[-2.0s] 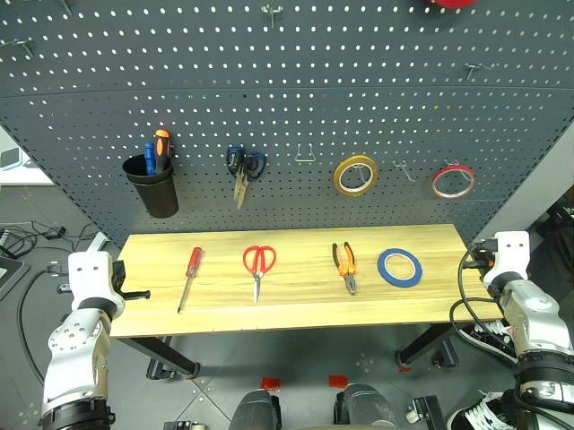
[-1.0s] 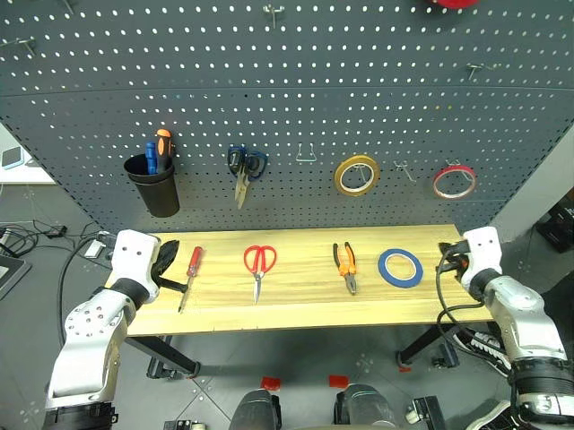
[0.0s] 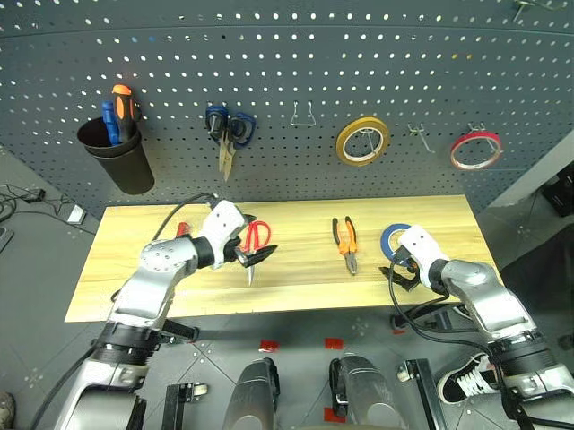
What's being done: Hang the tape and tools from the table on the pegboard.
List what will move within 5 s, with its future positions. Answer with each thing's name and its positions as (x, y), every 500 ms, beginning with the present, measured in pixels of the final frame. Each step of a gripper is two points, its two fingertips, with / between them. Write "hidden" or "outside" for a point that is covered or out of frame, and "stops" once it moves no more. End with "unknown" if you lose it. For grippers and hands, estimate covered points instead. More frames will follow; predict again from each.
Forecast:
blue tape roll: (402, 244) (395, 238) (396, 236) (436, 230) (424, 178) (411, 141) (410, 136) (416, 133) stops
orange-handled pliers: (346, 245) (339, 240) (339, 240) (342, 239) (340, 239) (339, 238) (338, 235) (341, 233) (340, 231) (348, 229) (332, 228)
red-handled scissors: (253, 248) (241, 247) (241, 247) (244, 246) (242, 246) (240, 245) (241, 244) (241, 241) stops
red-handled screwdriver: (178, 254) (167, 256) (167, 256) (168, 255) (165, 256) (163, 256) (162, 255) (159, 253) stops
left gripper: (278, 245)/(257, 218) (314, 262)/(300, 228) (321, 262)/(309, 228) (338, 251)/(323, 214) (345, 226)/(324, 191) (347, 206)/(322, 173) (281, 245)/(264, 213) (245, 258)/(230, 228) stops
right gripper: (379, 268)/(400, 250) (384, 260)/(401, 245) (384, 252)/(395, 246) (422, 248)/(429, 244) (403, 201)/(415, 196) (385, 164)/(408, 155) (348, 218)/(384, 214) (319, 231)/(366, 228) (317, 229)/(363, 225) (326, 227)/(373, 221) (319, 229)/(369, 220)

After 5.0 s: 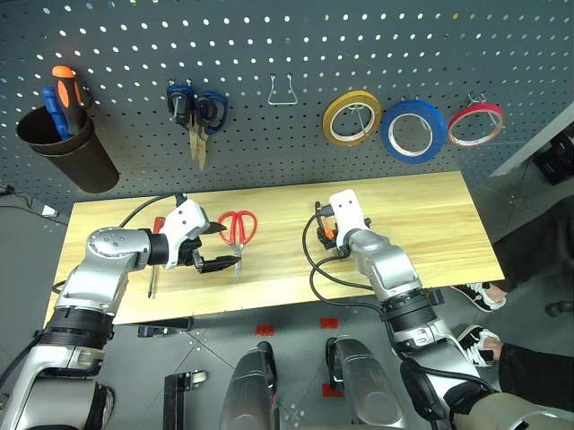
orange-handled pliers: (332, 228) (331, 228) (330, 228) (328, 228) (307, 138) (257, 36) (259, 23) (279, 40) (284, 55) (290, 65) (290, 73)
left gripper: (241, 258)/(228, 228) (231, 254)/(217, 224) (244, 262)/(233, 229) (248, 272)/(240, 237) (243, 226)/(220, 196) (233, 168)/(196, 145) (250, 154)/(212, 125) (258, 157)/(222, 129) (260, 181)/(224, 159) (261, 210)/(224, 194) (254, 244)/(209, 236)
right gripper: (319, 229)/(369, 220) (317, 235)/(366, 228) (316, 231)/(361, 222) (319, 234)/(335, 230) (303, 157)/(319, 153) (261, 69)/(277, 64) (261, 59)/(277, 55) (276, 73)/(292, 69) (281, 119)/(306, 108) (286, 170)/(321, 151) (293, 244)/(317, 212)

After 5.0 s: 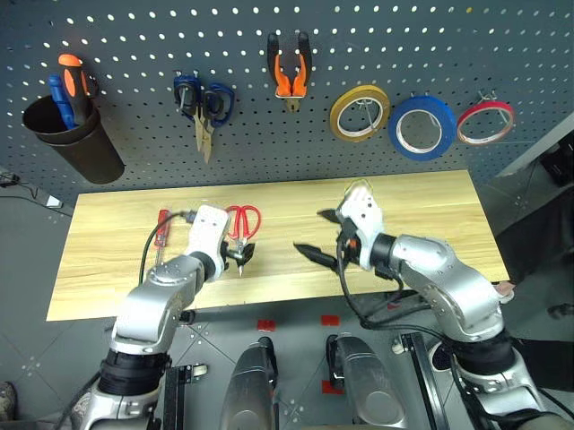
blue tape roll: (422, 128) (426, 126) (427, 125) (427, 125) (430, 126) (429, 126) (428, 126) (428, 126) (428, 126) (431, 122) (437, 112)
orange-handled pliers: (290, 73) (294, 69) (294, 67) (294, 67) (297, 67) (296, 67) (296, 67) (296, 67) (296, 66) (298, 60) (295, 46)
red-handled scissors: (240, 235) (242, 233) (242, 232) (241, 232) (250, 200) (228, 168) (205, 136) (206, 128) (198, 118) (200, 115) (193, 106)
red-handled screwdriver: (160, 246) (160, 244) (160, 243) (160, 243) (160, 243) hidden hidden hidden hidden (161, 238) (152, 237)
left gripper: (254, 244)/(209, 236) (243, 255)/(203, 249) (255, 246)/(220, 244) (240, 243)/(232, 242) (245, 214)/(239, 211) (225, 191)/(218, 189) (205, 169)/(198, 166) (205, 161)/(198, 160) (216, 191)/(175, 181) (172, 222)/(117, 218) (153, 227)/(101, 226)
right gripper: (293, 244)/(317, 212) (288, 268)/(307, 235) (291, 267)/(309, 235) (295, 267)/(314, 235) (301, 256)/(321, 224) (297, 229)/(321, 192) (293, 202)/(322, 160) (283, 183)/(315, 138) (271, 190)/(301, 146) (247, 224)/(277, 186) (234, 223)/(264, 187)

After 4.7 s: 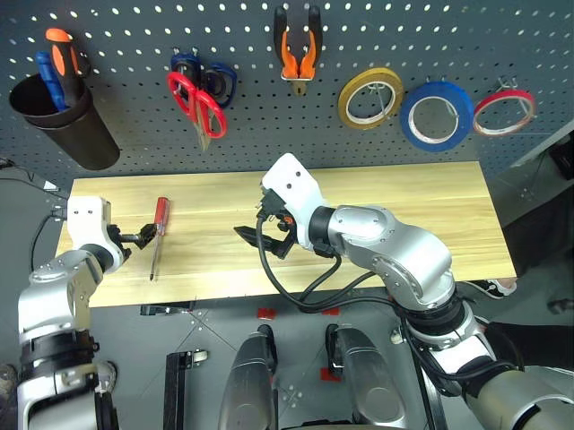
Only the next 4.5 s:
blue tape roll: (436, 116) (438, 109) (439, 102) (437, 112) (433, 128) (433, 141) (431, 144) (428, 145) (421, 147) (417, 148)
orange-handled pliers: (298, 51) (293, 43) (288, 34) (295, 43) (303, 65) (315, 80) (316, 84) (315, 86) (309, 91) (305, 94)
red-handled scissors: (198, 108) (190, 104) (181, 100) (191, 105) (206, 118) (224, 125) (228, 127) (228, 129) (224, 134) (222, 137)
red-handled screwdriver: (159, 235) (148, 238) (137, 241) (134, 231) (124, 180) (74, 89) (45, 24) (76, 41) (104, 87) (121, 115)
left gripper: (155, 225)/(97, 224) (151, 228)/(103, 227) (147, 232)/(109, 230) (145, 224)/(128, 221) (136, 185)/(117, 179) (89, 89)/(68, 84) (63, 2)/(39, 1) (97, 19)/(63, 11) (141, 67)/(83, 52) (167, 96)/(96, 77)
right gripper: (233, 228)/(264, 190) (234, 220)/(264, 185) (235, 213)/(264, 179) (249, 218)/(273, 178) (246, 232)/(261, 182) (245, 213)/(261, 164) (231, 182)/(255, 138) (222, 161)/(252, 115) (235, 163)/(263, 115) (242, 164)/(270, 115)

